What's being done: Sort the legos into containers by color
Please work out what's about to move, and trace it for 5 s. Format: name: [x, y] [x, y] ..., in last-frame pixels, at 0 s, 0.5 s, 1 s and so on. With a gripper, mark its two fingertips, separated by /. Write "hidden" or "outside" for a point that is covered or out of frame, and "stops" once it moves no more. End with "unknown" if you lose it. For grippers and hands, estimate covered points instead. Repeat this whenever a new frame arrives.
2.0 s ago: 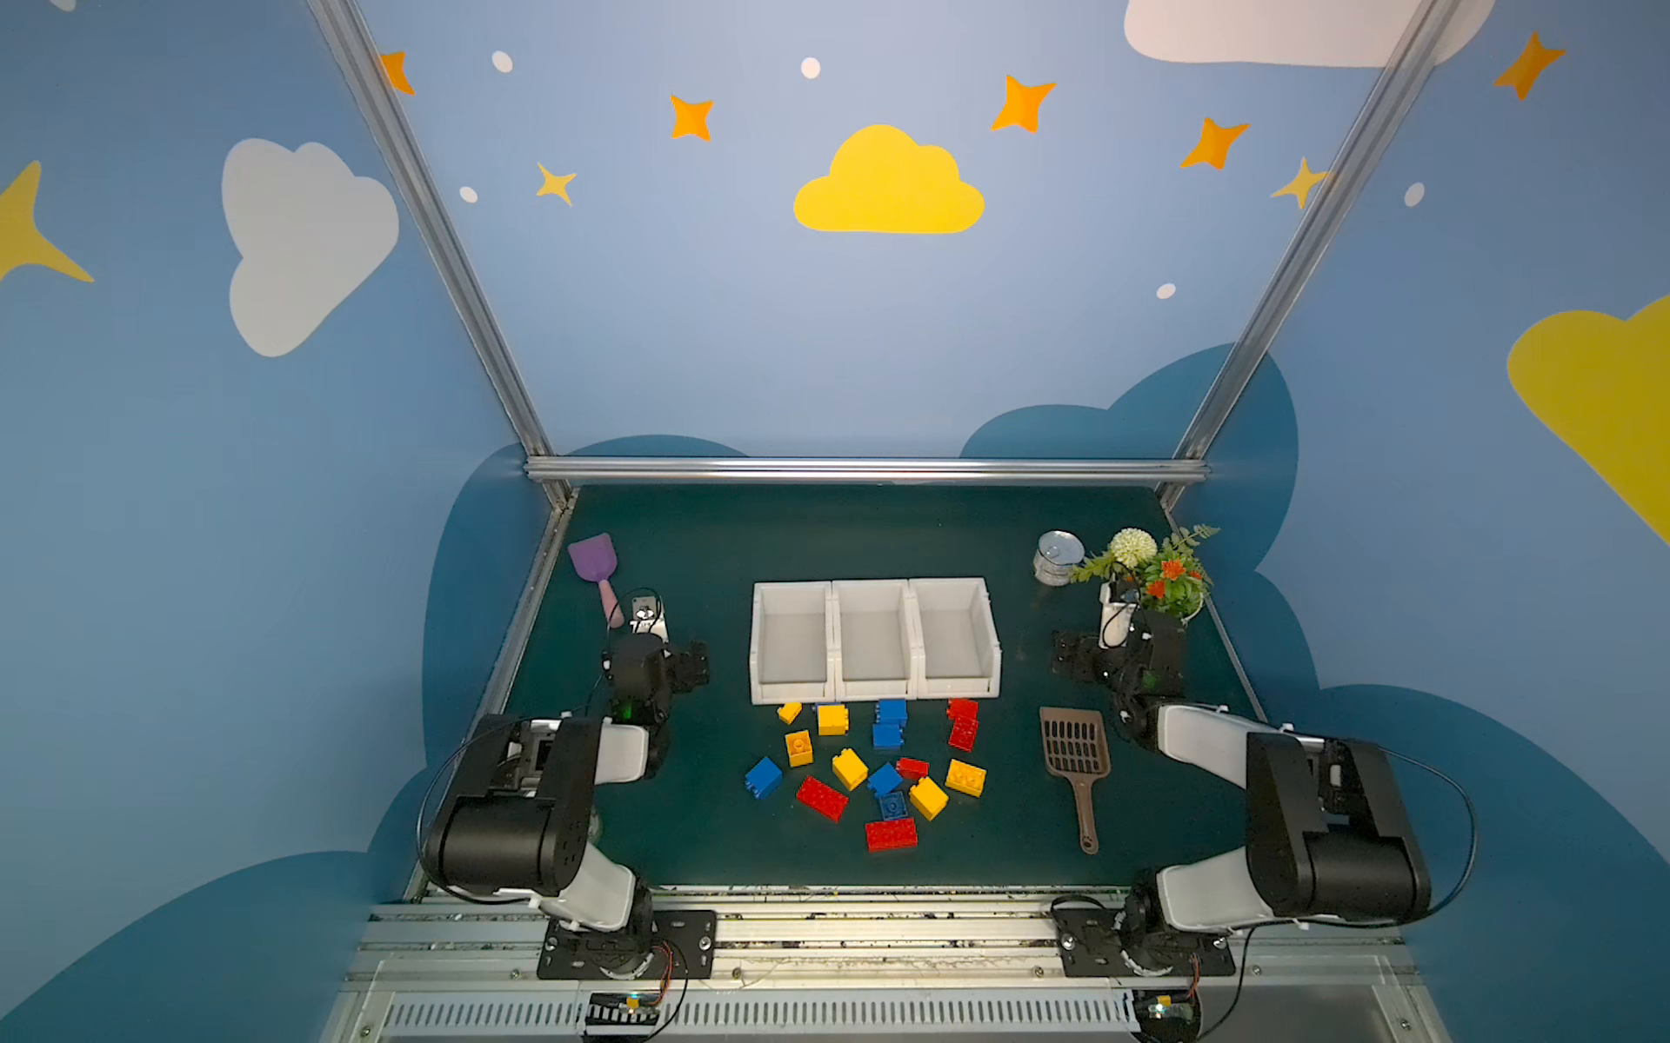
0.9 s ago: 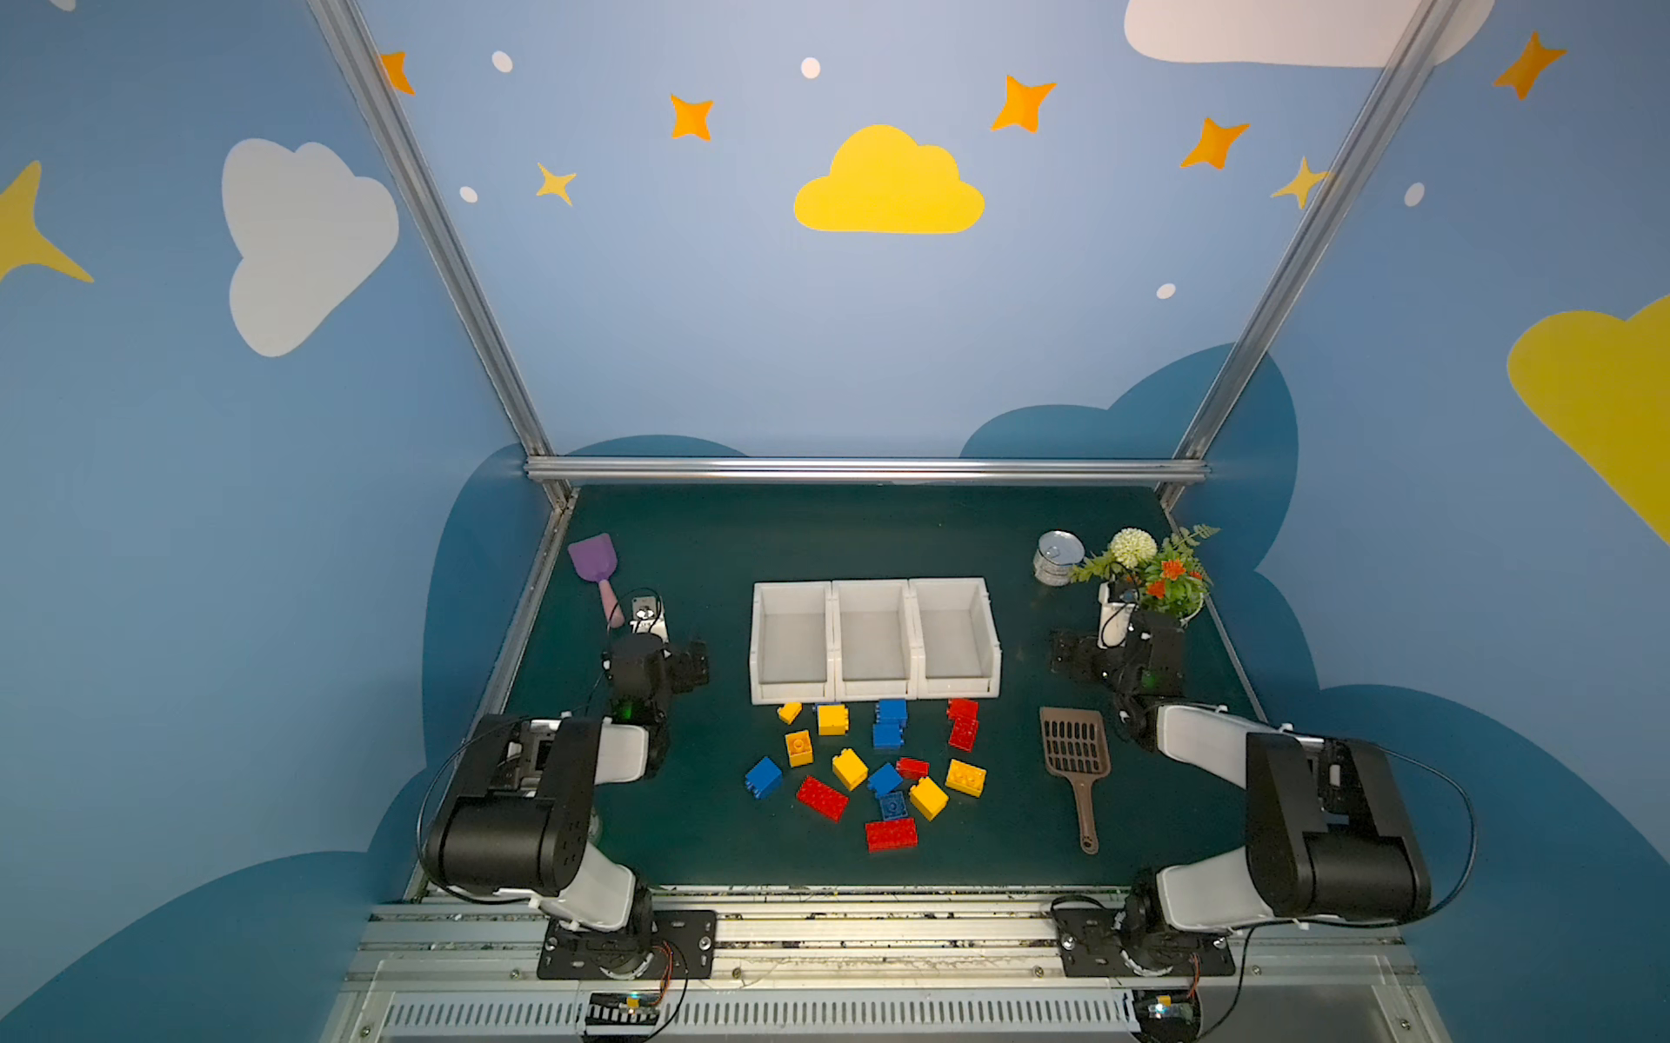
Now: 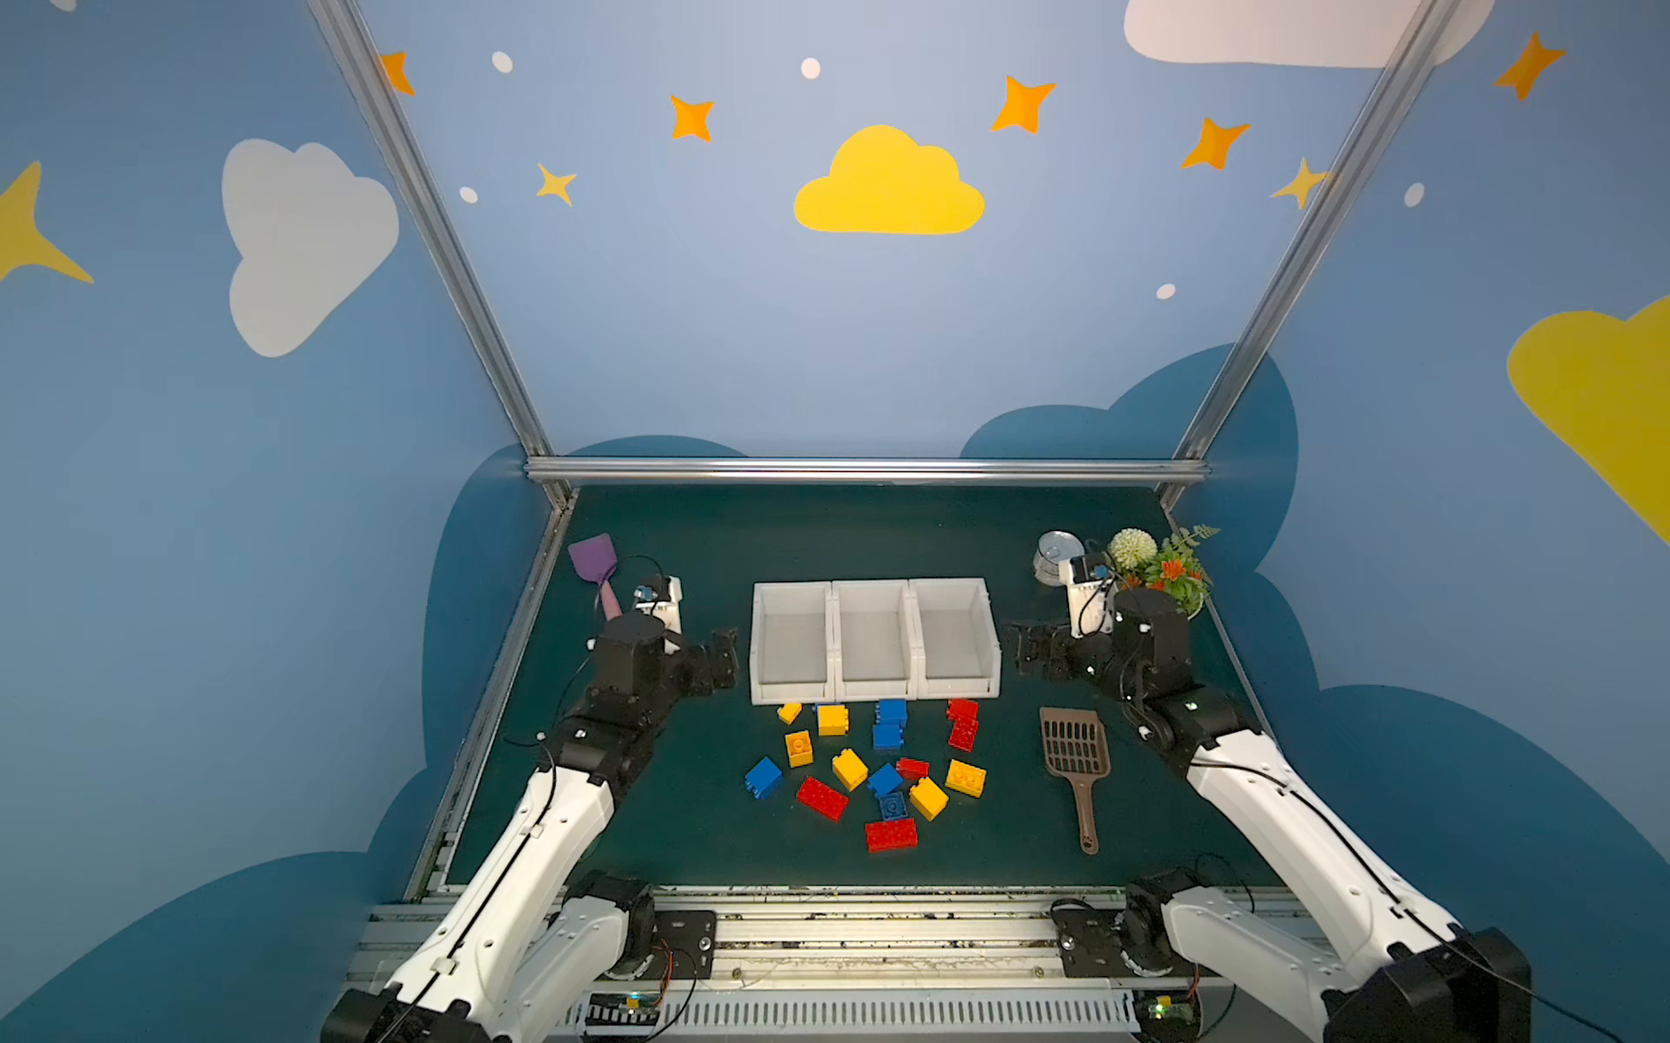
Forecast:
small red lego brick: [963, 735] [963, 735] [963, 735] [963, 735] [963, 735] [963, 735] hidden hidden [946, 644] [929, 644] [929, 644]
robot's left gripper: [668, 635]/[733, 631] [709, 708]/[769, 700] [720, 730]/[780, 720] [721, 735]/[780, 725] [720, 746]/[779, 735] [721, 746]/[779, 735] [717, 745]/[775, 734] [719, 751]/[777, 740] [719, 756]/[778, 746] [721, 757]/[777, 748] [709, 776]/[765, 762]
robot's right gripper: [1005, 624]/[1062, 616] [953, 710]/[1010, 704] [957, 737]/[1007, 740] [940, 733]/[986, 737] [943, 736]/[981, 741] [952, 739]/[973, 742] [960, 721]/[979, 723] [941, 645]/[958, 646] [933, 644]/[963, 646] [941, 658]/[981, 660] [975, 709]/[1016, 714]

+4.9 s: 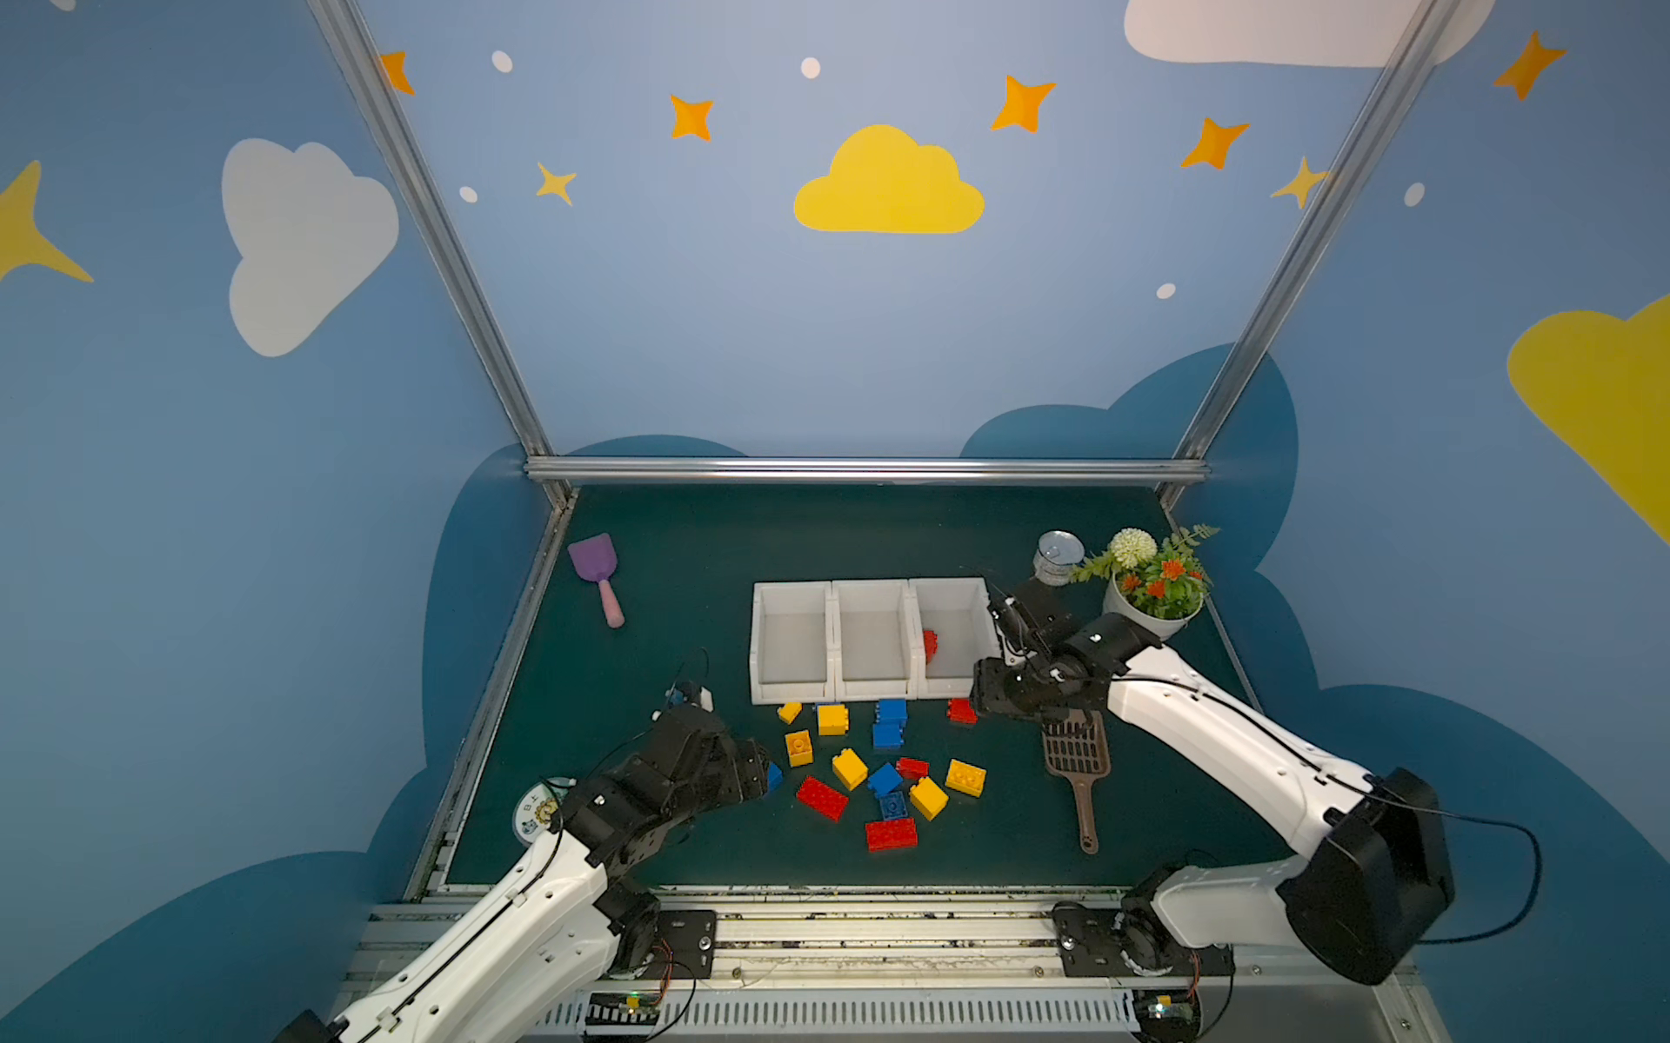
blue lego brick: [767, 777] [767, 777] hidden [765, 782] hidden hidden hidden hidden [887, 668] stops
robot's left gripper: [709, 772]/[765, 758] [716, 795]/[771, 776] [726, 798]/[779, 777] [736, 782]/[788, 759] [749, 785]/[786, 772] [746, 780]/[775, 770] [761, 731]/[792, 724] [853, 645]/[882, 645] [858, 645]/[899, 646] [842, 632]/[889, 633] [770, 717]/[820, 712]
robot's right gripper: [971, 702]/[1012, 707] [972, 719]/[1013, 726] [969, 720]/[1010, 727] [969, 722]/[1010, 729] [967, 723]/[1008, 730] [966, 724]/[1006, 730] [967, 725]/[1006, 731] [973, 732]/[1013, 739] [977, 736]/[1019, 742] stops

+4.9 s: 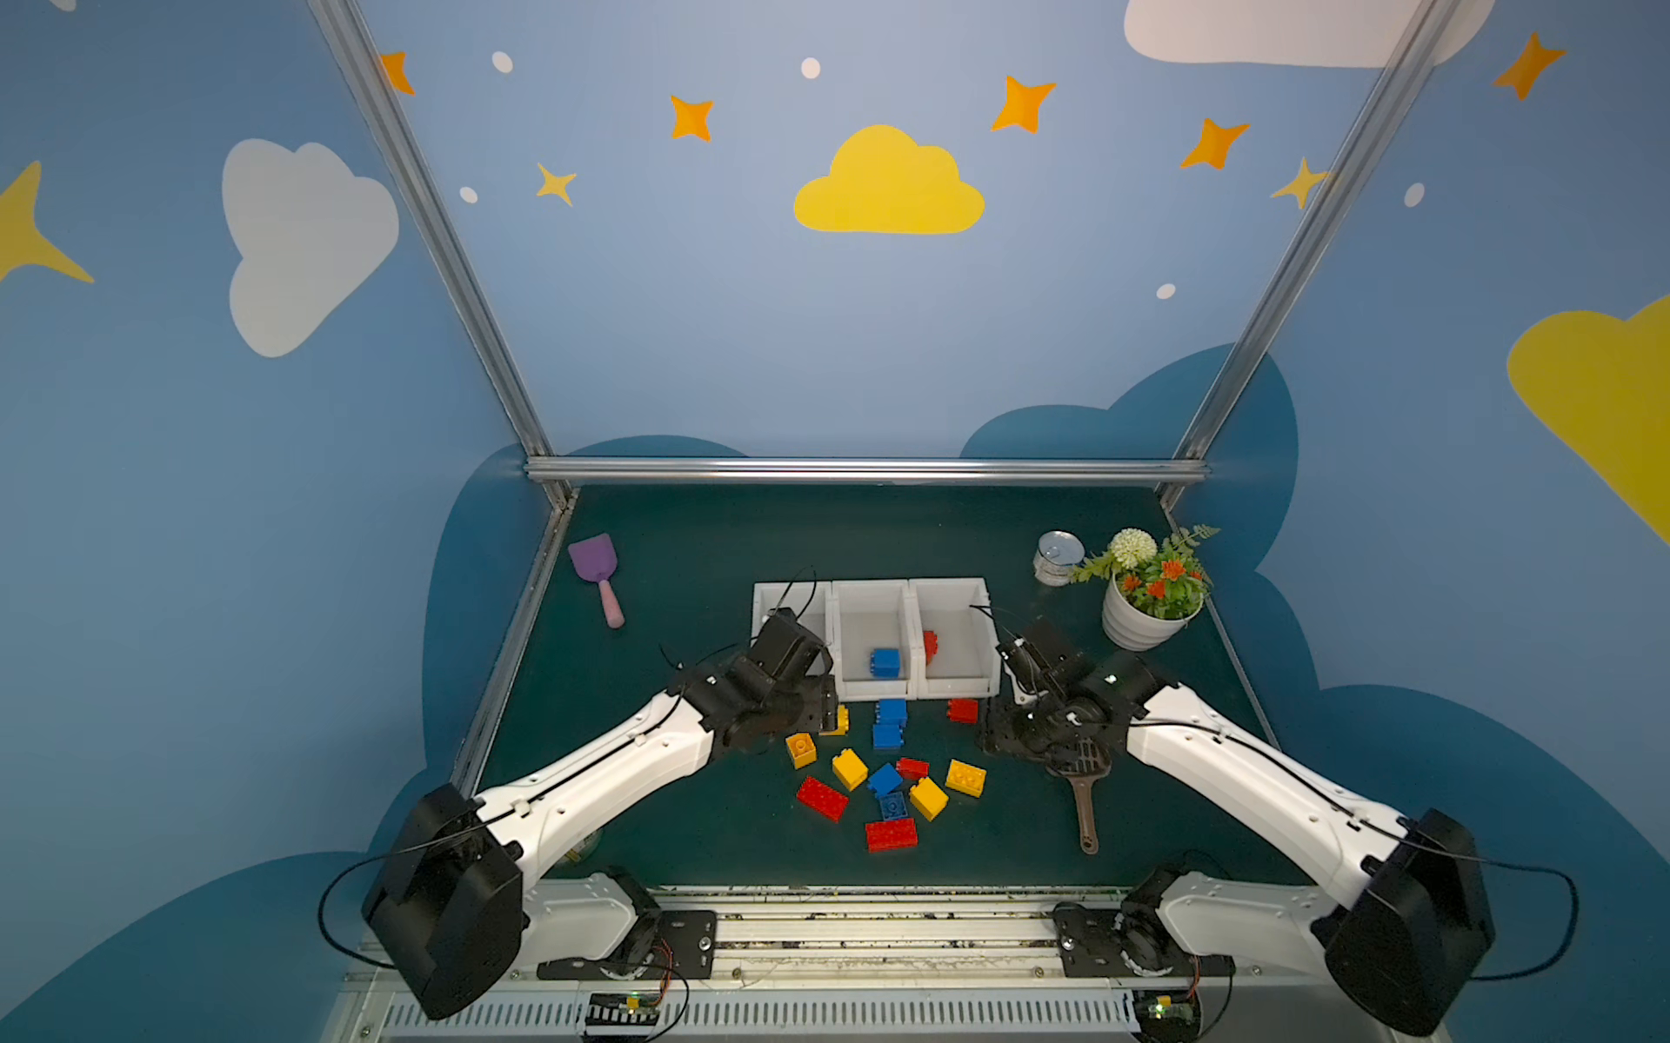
yellow lego brick: [801, 748] [801, 748] hidden hidden hidden hidden hidden hidden [796, 670] stops
robot's left gripper: [784, 702]/[834, 700] [756, 754]/[803, 743] [780, 753]/[822, 744] [788, 754]/[818, 749] [789, 747]/[814, 742] [769, 666]/[794, 661] [777, 651]/[812, 644] [767, 668]/[804, 660] [738, 707]/[776, 697] [719, 736]/[756, 722] [705, 764]/[742, 747]
robot's right gripper: [977, 743]/[1018, 750] [967, 743]/[1006, 750] [966, 744]/[1005, 750] [966, 744]/[1004, 751] [967, 746]/[1005, 752] [972, 749]/[1010, 757] [974, 750]/[1014, 758] [979, 751]/[1019, 759] [957, 756]/[996, 760] [899, 792]/[938, 785] [868, 837]/[914, 822]

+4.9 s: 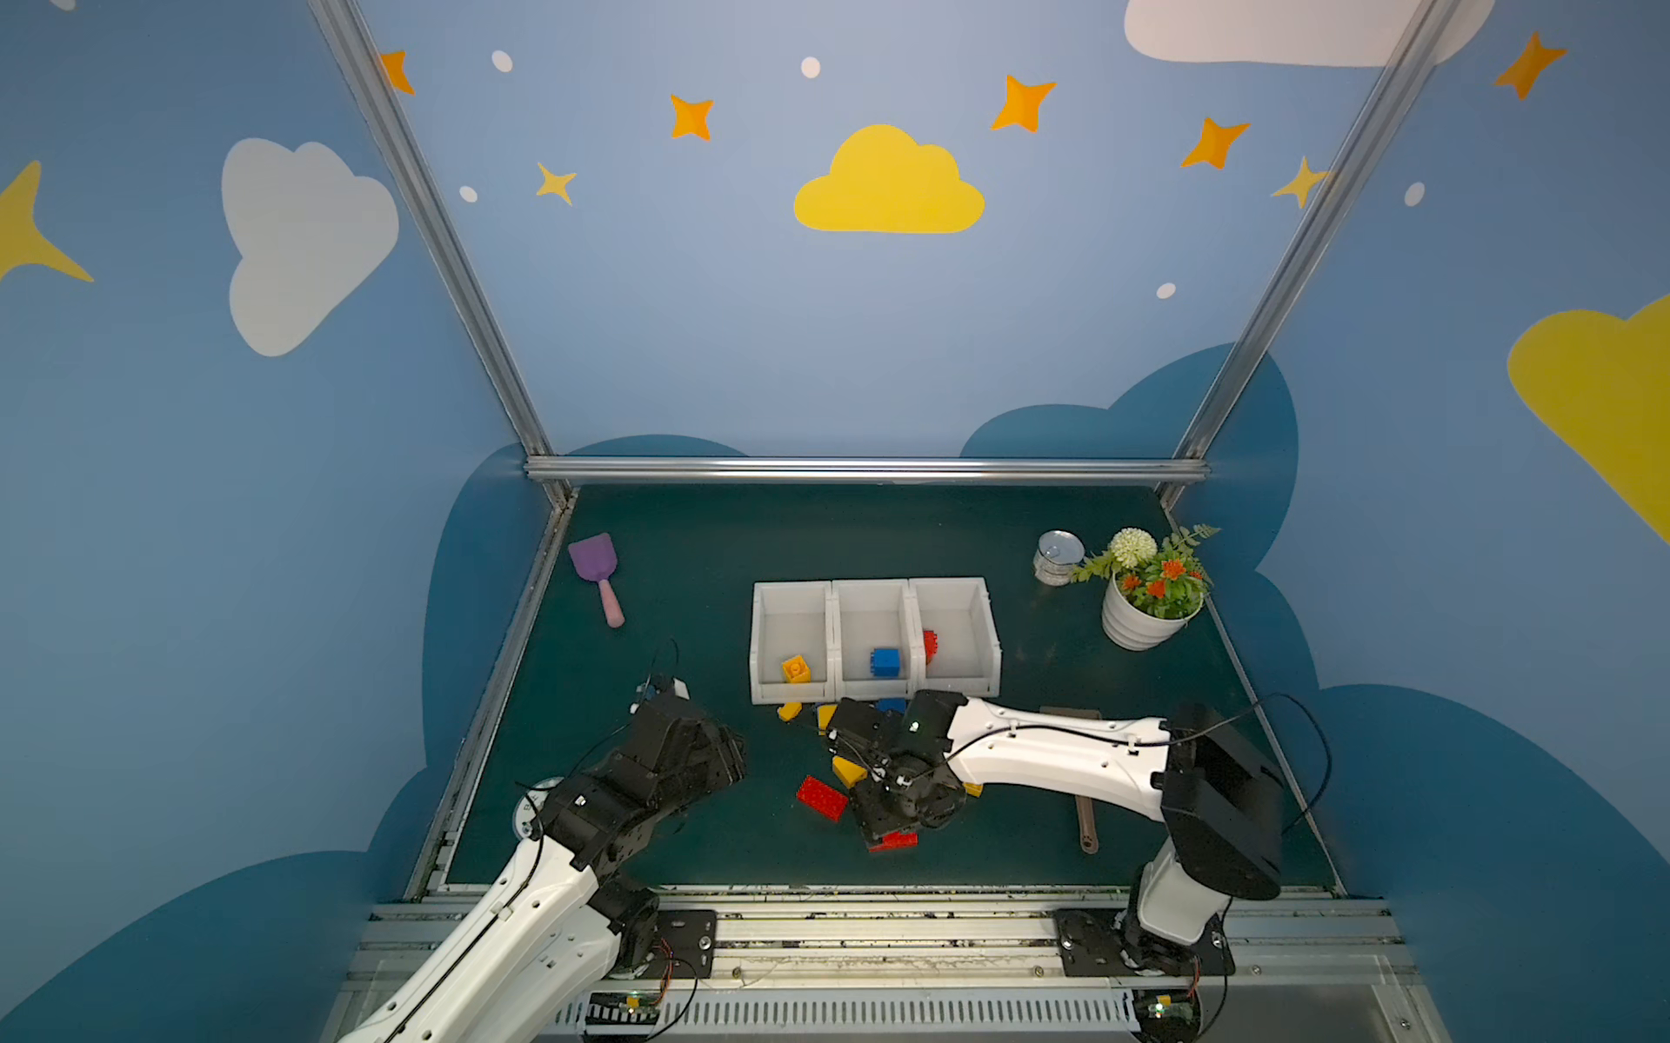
long red lego brick: [890, 834] [890, 834] [890, 836] hidden [963, 642] [960, 654] stops
robot's left gripper: [707, 761]/[743, 744] [702, 773]/[738, 755] [702, 777]/[739, 759] [701, 779]/[737, 761] [706, 779]/[742, 761] [709, 783]/[745, 765] [717, 785]/[755, 770] [738, 781]/[778, 775] [782, 759]/[824, 762] [832, 743]/[870, 758] [836, 748]/[871, 768]
robot's right gripper: [868, 836]/[914, 821] [868, 847]/[917, 833] [866, 848]/[909, 837] [867, 817]/[910, 806] [936, 641]/[976, 640] [937, 644]/[977, 642] [937, 634]/[983, 633] [976, 680]/[1025, 685] [994, 714]/[1044, 723] [1002, 725]/[1053, 737] [1010, 735]/[1060, 748]

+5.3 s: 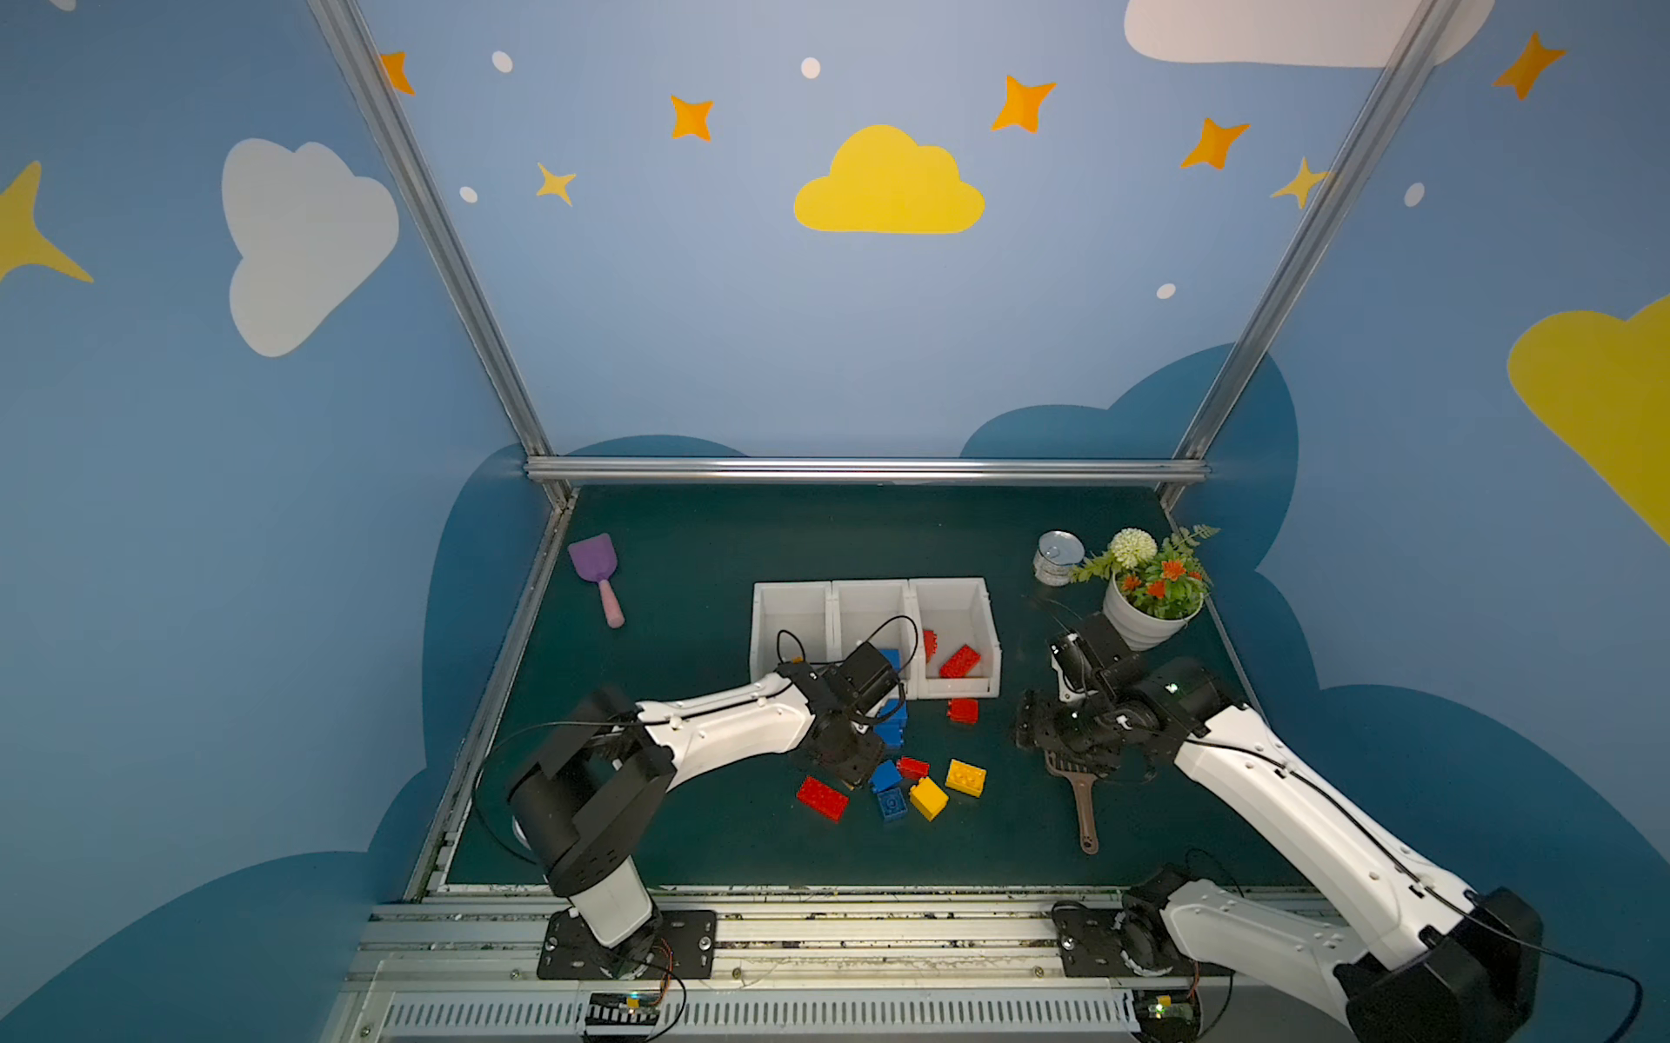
robot's left gripper: [837, 752]/[868, 771] [840, 758]/[863, 772] [828, 684]/[853, 693] [769, 619]/[793, 620] [769, 625]/[805, 625] [768, 623]/[806, 622] [742, 675]/[782, 670] [723, 721]/[763, 711] [721, 737]/[760, 724] stops
robot's right gripper: [1010, 734]/[1060, 749] [1015, 739]/[1063, 753] [1017, 739]/[1065, 753] [1017, 744]/[1064, 758] [1021, 742]/[1069, 756] [1022, 743]/[1069, 756] [1002, 749]/[1049, 758] [918, 724]/[965, 725] [872, 719]/[917, 718] [869, 717]/[900, 716] [872, 712]/[898, 711]

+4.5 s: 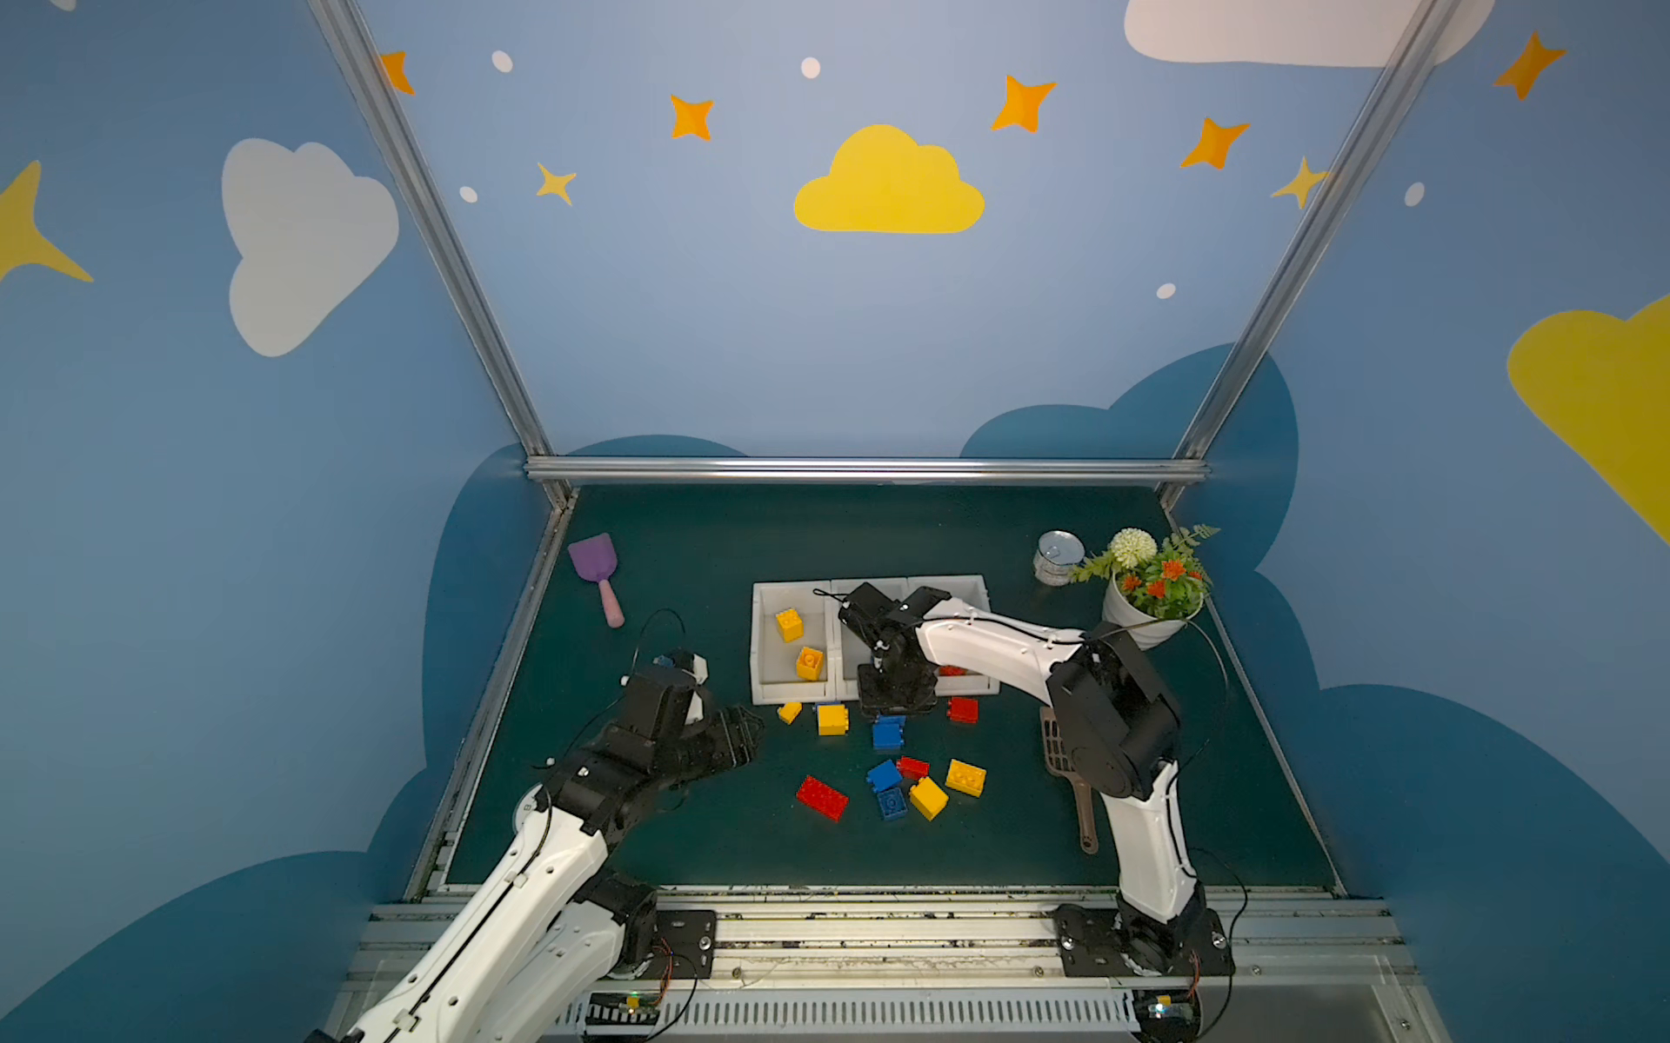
blue lego brick: [890, 712] hidden hidden [860, 665] [856, 665] [856, 665] [856, 665] [856, 665] [856, 665] hidden hidden
robot's left gripper: [724, 740]/[762, 727] [725, 741]/[763, 728] [725, 739]/[764, 727] [725, 739]/[764, 726] [725, 739]/[764, 726] [730, 746]/[770, 735] [752, 751]/[793, 744] [799, 713]/[840, 711] [810, 714]/[852, 716] [823, 715]/[851, 717] [826, 724]/[850, 726]
robot's right gripper: [869, 717]/[900, 716] [872, 712]/[898, 711] [847, 644]/[872, 643] [840, 653]/[875, 650] [842, 653]/[877, 651] [896, 669]/[934, 667] [939, 704]/[977, 706] [950, 704]/[990, 708] [955, 706]/[995, 710] [963, 715]/[1002, 719] [967, 716]/[1007, 722]

